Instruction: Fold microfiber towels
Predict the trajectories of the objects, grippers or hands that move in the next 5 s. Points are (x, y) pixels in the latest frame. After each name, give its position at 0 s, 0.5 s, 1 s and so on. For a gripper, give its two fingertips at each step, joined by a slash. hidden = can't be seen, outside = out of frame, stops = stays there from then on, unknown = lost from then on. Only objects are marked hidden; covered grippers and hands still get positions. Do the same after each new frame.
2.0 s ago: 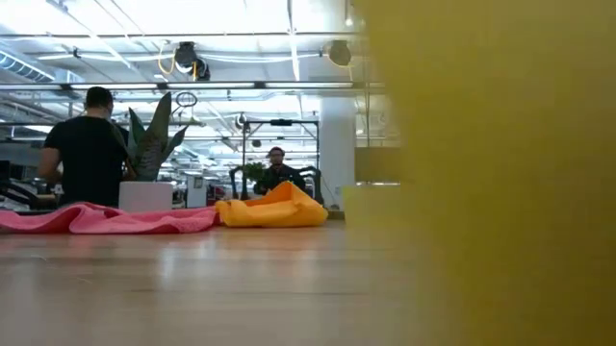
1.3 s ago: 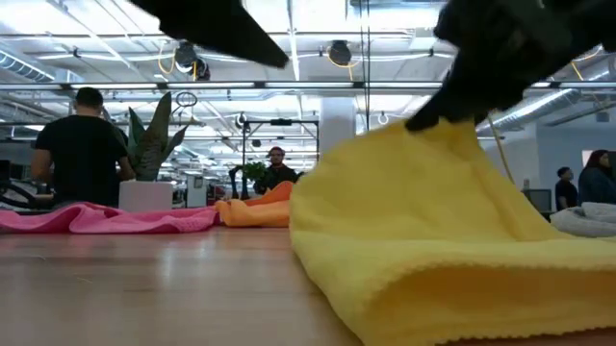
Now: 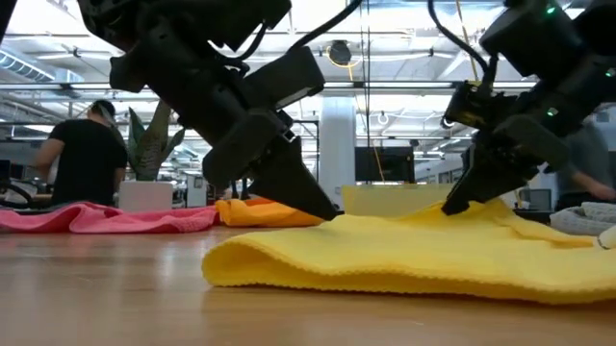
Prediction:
yellow microfiber towel: (428, 250) (428, 250) (431, 244) (427, 227) (423, 210) (414, 229) (409, 202) (385, 206) (375, 199) (373, 201) (383, 226)
robot's left gripper: (331, 216)/(331, 216) (333, 214)/(333, 214) (331, 205)/(331, 205) (328, 248)/(328, 249) (332, 250)/(333, 251) (283, 183)/(282, 184) (302, 263)/(302, 263) (259, 249)/(257, 251) (234, 190)/(231, 191) (202, 69)/(199, 68) (245, 189)/(243, 190)
robot's right gripper: (441, 226)/(440, 225) (416, 236)/(417, 234) (408, 247)/(408, 246) (399, 186)/(399, 186) (386, 179)/(386, 179) (400, 218)/(400, 218) (388, 170)/(388, 170) (402, 172)/(402, 172) (383, 153)/(383, 153) (368, 171)/(368, 171) (369, 234)/(369, 234)

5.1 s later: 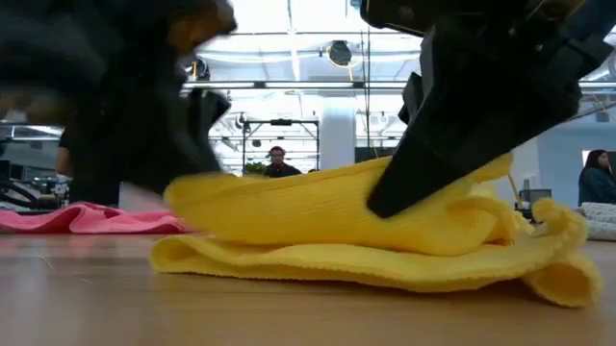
yellow microfiber towel: (385, 233) (399, 235) (404, 240) (396, 243) (390, 243) (398, 245) (401, 245) (398, 244) (396, 243) (387, 242) (367, 240)
robot's left gripper: (236, 221)/(234, 223) (233, 247)/(230, 249) (238, 243)/(235, 245) (232, 244)/(230, 246) (287, 166)/(285, 167) (277, 226)/(277, 227) (276, 221)/(276, 222) (266, 206)/(266, 207) (331, 181)/(329, 183) (314, 242)/(307, 245) (298, 252)/(295, 252)
robot's right gripper: (369, 234)/(368, 234) (564, 106)/(471, 158) (464, 212)/(448, 218) outside (443, 174)/(443, 174) (517, 259)/(517, 259) (505, 236)/(505, 236) (516, 187)/(516, 187) (510, 166)/(502, 173) (514, 226)/(502, 246) (475, 245)/(468, 263)

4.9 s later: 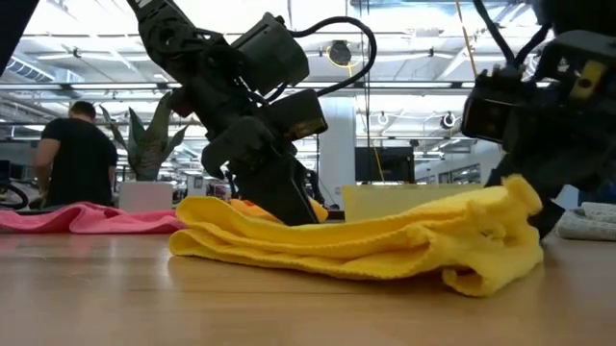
yellow microfiber towel: (371, 240) (346, 225) (326, 179) (334, 142) (340, 138) (341, 135) (339, 133) (373, 142) (369, 137) (373, 139) (387, 139)
robot's left gripper: (302, 249)/(298, 250) (284, 214)/(283, 214) (292, 65)/(292, 65) (306, 25)/(306, 24) (311, 17)/(311, 17) (312, 17)/(311, 16) outside (300, 12)/(291, 5) outside (301, 55)/(320, 63) (315, 61)/(332, 68)
robot's right gripper: (475, 244)/(469, 264) (466, 216)/(465, 217) (449, 124)/(449, 124) (489, 139)/(485, 142) (431, 47)/(415, 69) (350, 46)/(340, 63) (335, 69)/(335, 69) (368, 58)/(368, 58) (364, 74)/(364, 74) (360, 68)/(360, 68) (361, 69)/(361, 69)

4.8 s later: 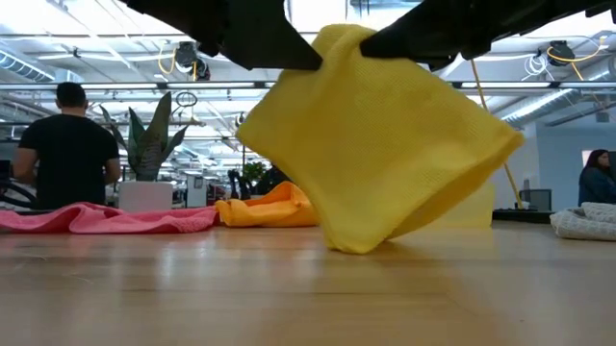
yellow microfiber towel: (375, 139) (404, 137) (400, 145) (399, 150) (409, 147) (405, 149) (383, 161) (373, 163) (385, 156) (394, 154) (389, 148)
robot's left gripper: (303, 55)/(321, 63) (315, 59)/(330, 66) (320, 61)/(320, 55) (318, 96)/(315, 85) (331, 138)/(323, 134) (306, 144)/(303, 146) (291, 122)/(290, 123) (297, 116)/(296, 118) (302, 119)/(301, 120) (301, 124)/(300, 125) (306, 129)/(306, 130)
robot's right gripper: (360, 69)/(360, 69) (367, 72)/(367, 72) (378, 72)/(377, 73) (378, 72)/(378, 72) (392, 65)/(392, 65) (395, 71)/(394, 71) (405, 111)/(404, 111) (426, 110)/(415, 112) (392, 71)/(373, 85) (402, 32)/(382, 45) (376, 65)/(354, 74)

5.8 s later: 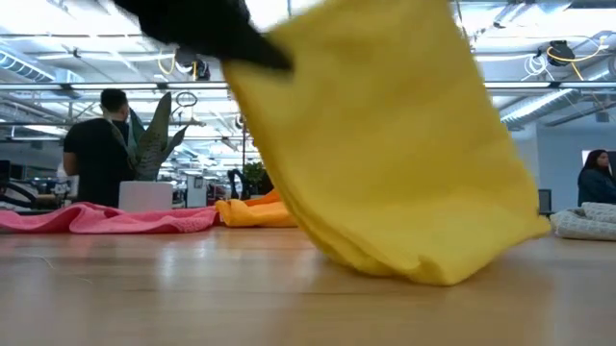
yellow microfiber towel: (380, 139) (349, 168) (339, 172) (356, 139) (486, 149) (358, 130) (413, 195) (433, 225) (441, 226) stops
robot's left gripper: (289, 59)/(288, 57) outside (296, 68)/(295, 69) (268, 68)/(265, 67) (272, 14)/(269, 13) (274, 30)/(274, 32) outside (268, 20)/(268, 19) (296, 152)/(297, 154) (272, 200)/(272, 202) (278, 195)/(279, 197)
robot's right gripper: outside outside (373, 92)/(373, 92) (433, 84)/(433, 84) (418, 36)/(418, 36) (371, 47)/(371, 47) (433, 154)/(432, 154) (537, 210)/(505, 208) (446, 171)/(417, 167) (371, 226)/(363, 212) (378, 227)/(378, 227)

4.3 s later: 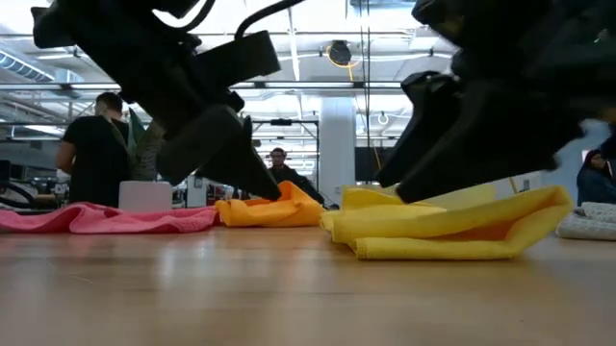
yellow microfiber towel: (441, 226) (442, 226) (443, 226) (443, 226) (447, 228) (438, 192) (457, 211) (464, 227) (467, 235) stops
robot's left gripper: (277, 195)/(277, 197) (271, 201)/(272, 204) (284, 188)/(284, 190) (284, 188)/(284, 190) (284, 188)/(284, 190) (294, 153)/(294, 156) (295, 200)/(294, 203) (309, 237)/(310, 240) (286, 223)/(286, 226) (309, 181)/(311, 182) (346, 194)/(348, 197)
robot's right gripper: (389, 217)/(375, 202) (375, 249)/(372, 243) (372, 217)/(371, 217) (365, 242)/(361, 235) (372, 243)/(371, 243) (398, 105)/(398, 104) (450, 150)/(450, 150) (482, 183)/(482, 183) (431, 248)/(419, 239) (419, 146)/(395, 146) (446, 213)/(430, 207)

